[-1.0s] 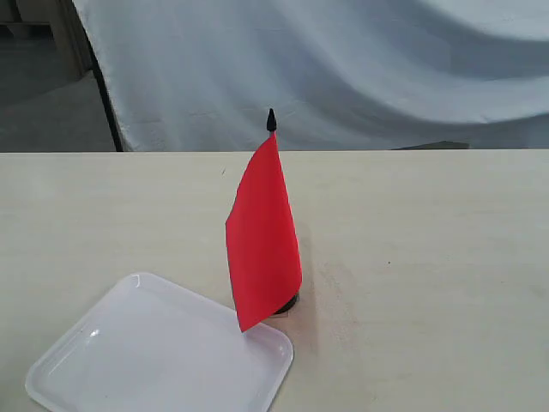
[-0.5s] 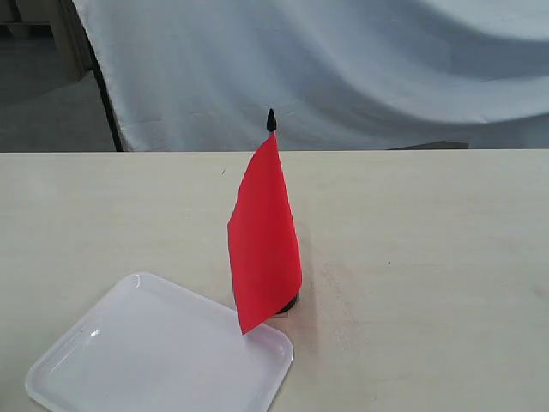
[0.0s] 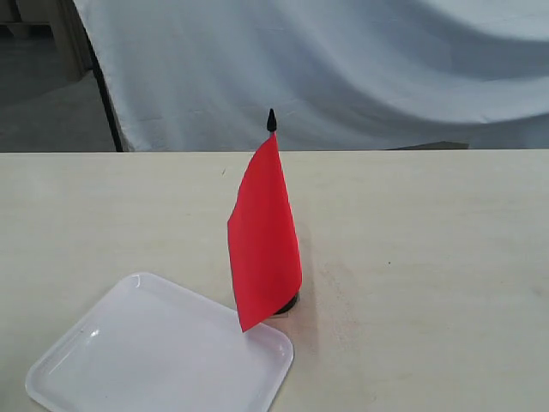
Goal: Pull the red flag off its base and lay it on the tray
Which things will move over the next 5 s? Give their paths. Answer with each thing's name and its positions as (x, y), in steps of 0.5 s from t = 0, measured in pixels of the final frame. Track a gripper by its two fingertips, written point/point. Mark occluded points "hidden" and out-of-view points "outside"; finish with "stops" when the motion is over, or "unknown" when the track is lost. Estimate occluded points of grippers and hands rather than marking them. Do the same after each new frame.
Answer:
red flag with black pole: (264, 228) (262, 228) (260, 228) (259, 227) (260, 222) (258, 210) (252, 197) (260, 122) (178, 242) (196, 327) (204, 342)
robot's right gripper: outside outside (309, 242)/(309, 242) (280, 265)/(340, 225) (265, 241)/(328, 203) (232, 252)/(287, 216) (257, 236)/(259, 234) (266, 177)/(268, 175) (216, 289)/(217, 286) (215, 360)/(216, 357) (193, 380)/(219, 324)

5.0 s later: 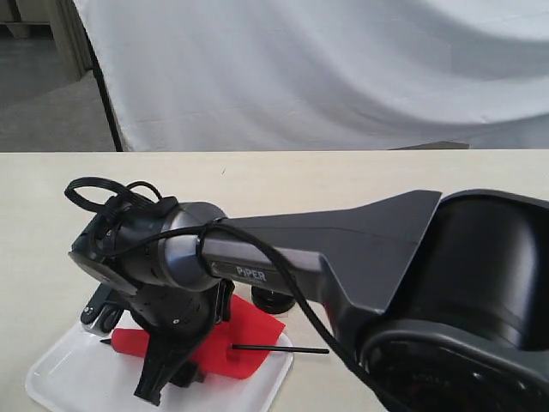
robot's right gripper: (193, 380)/(219, 324) (153, 323)/(181, 280) (167, 278)/(167, 278) (419, 196)/(419, 196) outside outside outside outside outside stops

